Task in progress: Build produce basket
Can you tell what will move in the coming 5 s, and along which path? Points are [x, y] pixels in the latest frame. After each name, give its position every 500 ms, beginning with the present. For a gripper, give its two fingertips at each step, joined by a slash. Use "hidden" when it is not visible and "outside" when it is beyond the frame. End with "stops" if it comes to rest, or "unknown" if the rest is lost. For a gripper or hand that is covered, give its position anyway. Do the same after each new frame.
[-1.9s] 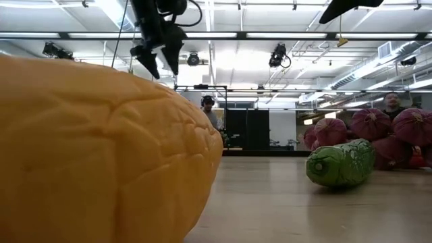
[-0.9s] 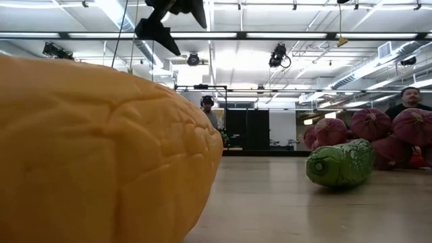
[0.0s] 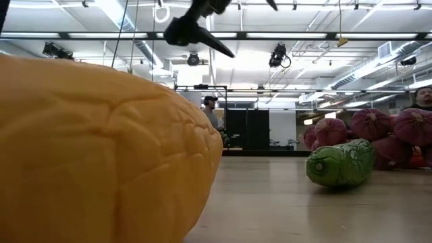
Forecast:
green cucumber: [340, 163] [340, 163] [340, 163] [340, 163] [340, 163] [340, 163] [340, 163] [340, 163] [340, 163] [333, 165] [307, 163]
robot's left gripper: [233, 56]/[275, 9] [246, 75]/[293, 27] [254, 69]/[299, 17] [265, 89]/[314, 40] [274, 111]/[324, 75] [275, 123]/[324, 99] [273, 141]/[330, 117] [283, 157]/[347, 133] [295, 152]/[360, 135] [284, 166]/[336, 168] [268, 160]/[308, 168]
robot's right gripper: outside outside outside/[403, 10] outside/[384, 24] [347, 2]/[375, 26] [348, 10]/[377, 31] [343, 16]/[372, 35] stops

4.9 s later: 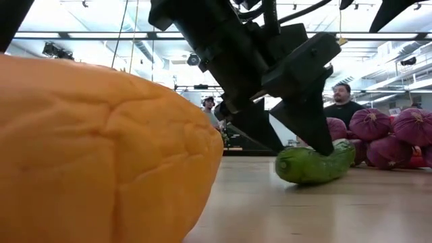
green cucumber: [315, 163] [275, 160] [261, 157] [261, 157] [261, 157] [261, 156] [254, 146] [234, 115] [209, 83] [186, 67] [163, 73]
robot's left gripper: [273, 161]/[315, 167] [255, 143]/[283, 152] [236, 130]/[253, 140] [243, 128]/[254, 137] [252, 148]/[257, 147] [245, 162]/[244, 163] [233, 161]/[233, 161] [225, 117]/[226, 116] [205, 76]/[210, 75] [179, 72]/[184, 73] [159, 78]/[165, 78]
robot's right gripper: [344, 14]/[373, 34] [345, 14]/[373, 34] [342, 14]/[369, 34] [342, 14]/[369, 35] [340, 14]/[367, 35] [340, 16]/[366, 35] [341, 19]/[366, 37] [343, 23]/[368, 38] stops

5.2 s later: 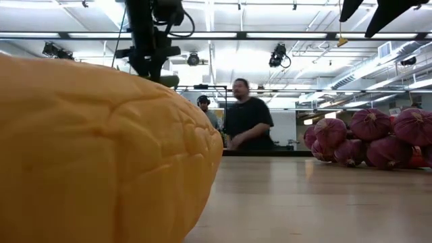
dark green zucchini: hidden hidden hidden hidden hidden hidden hidden hidden hidden [415, 173] [370, 116]
robot's left gripper: [149, 85]/[156, 86] [137, 87]/[154, 89] [143, 78]/[162, 78] [149, 54]/[167, 51] [157, 30]/[175, 21] outside outside outside outside outside outside
robot's right gripper: [344, 24]/[368, 38] [339, 24]/[364, 38] [340, 24]/[365, 39] [338, 22]/[363, 38] [357, 25]/[386, 45] outside outside outside outside outside [293, 54]/[294, 61]

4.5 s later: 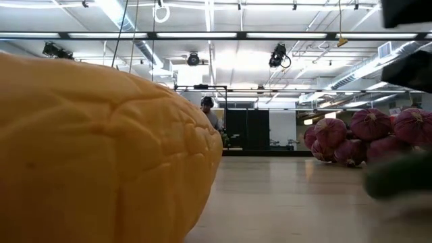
dark green zucchini: [415, 173] [370, 116] [325, 59] [279, 2] [278, 2] [240, 6] [176, 39] hidden hidden hidden hidden
robot's left gripper: outside outside outside outside outside outside [176, 41]/[183, 37] [137, 63]/[147, 62] [140, 59]/[158, 51] [157, 27]/outside outside
robot's right gripper: outside [293, 54]/[294, 61] outside/[237, 4] outside outside outside [235, 1]/[247, 25] [235, 5]/[248, 28] [246, 11]/[259, 36] outside/[296, 25] outside

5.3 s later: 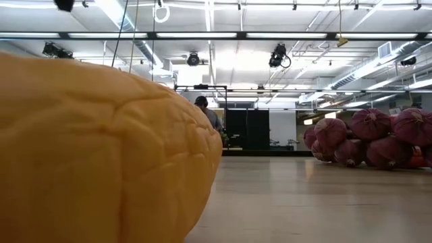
robot's left gripper: [67, 11]/outside outside outside outside outside outside outside outside outside [88, 107]/[42, 88] [118, 81]/[81, 54]

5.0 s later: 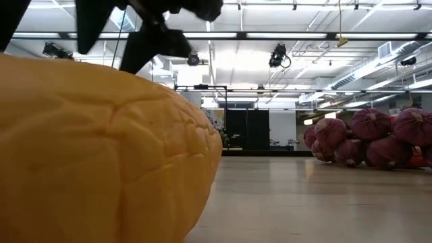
robot's left gripper: [118, 81]/[81, 54] [116, 112]/[118, 107] [136, 89]/[170, 77] [85, 132]/[120, 140] [74, 146]/[101, 159] [154, 83]/[165, 85] [150, 74]/[161, 76] [137, 81]/[150, 85] [139, 80]/[152, 85] [141, 77]/[165, 78] [144, 55]/[183, 47]
robot's right gripper: outside outside outside/[423, 26] outside/[414, 24] outside outside [385, 2]/[399, 34] [367, 15]/[388, 41] [363, 18]/[386, 43] [383, 11]/[395, 40] outside/[412, 34]

